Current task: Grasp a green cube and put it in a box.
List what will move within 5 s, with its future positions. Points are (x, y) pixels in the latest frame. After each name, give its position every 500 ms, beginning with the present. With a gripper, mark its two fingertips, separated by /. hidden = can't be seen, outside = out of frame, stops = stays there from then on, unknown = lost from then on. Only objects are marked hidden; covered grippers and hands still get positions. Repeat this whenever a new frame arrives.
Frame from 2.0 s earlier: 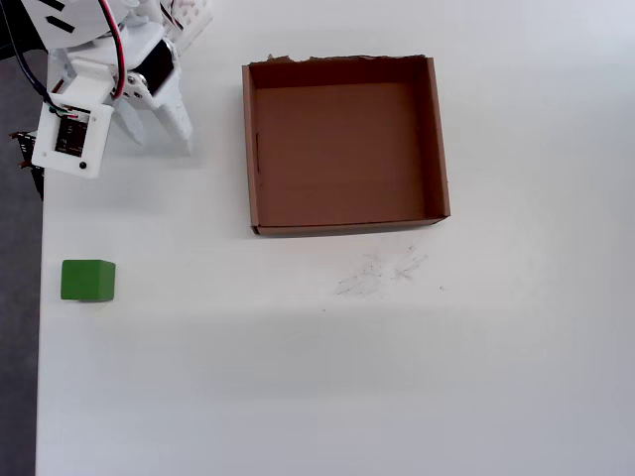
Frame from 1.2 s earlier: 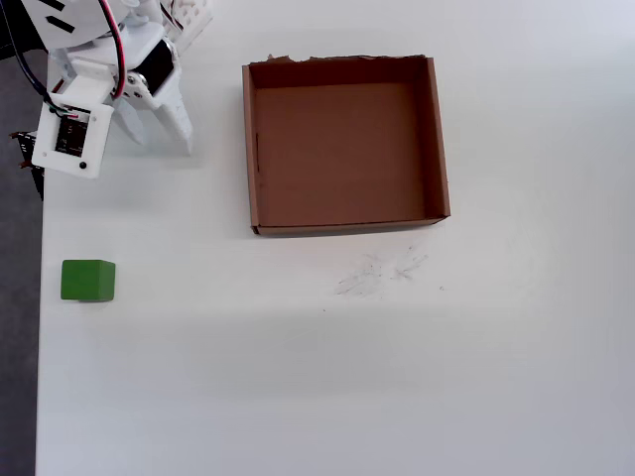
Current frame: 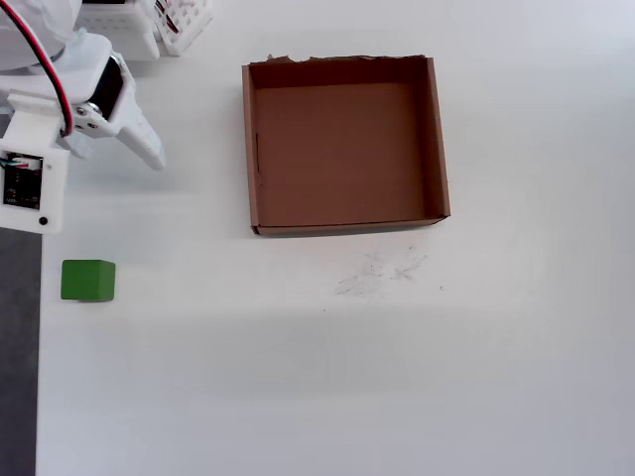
green cube: (87, 281) (87, 281) (87, 281) (87, 281) (89, 281) (92, 280) (109, 265) (157, 233) (264, 188) (328, 186) (338, 187)
gripper: (98, 171)/(137, 176) (40, 235)/(85, 240) (49, 294)/(89, 298) (63, 316)/(101, 320) (72, 311)/(100, 314) (74, 312)/(87, 314) (80, 292)/(92, 293) (133, 259)/(146, 260) (252, 209)/(266, 209) (284, 168)/(300, 165) (283, 167)/(299, 163)

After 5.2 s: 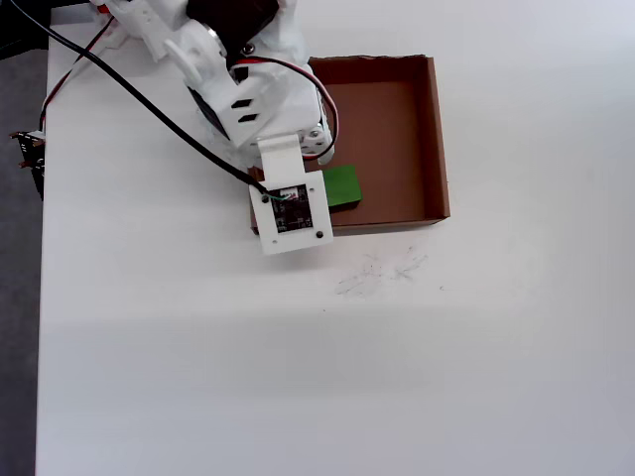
gripper: (282, 173)/(298, 170) (215, 188)/(233, 189) (151, 169)/(168, 170) (139, 155)/(155, 155) (136, 142)/(155, 143) (142, 139)/(157, 139) stops

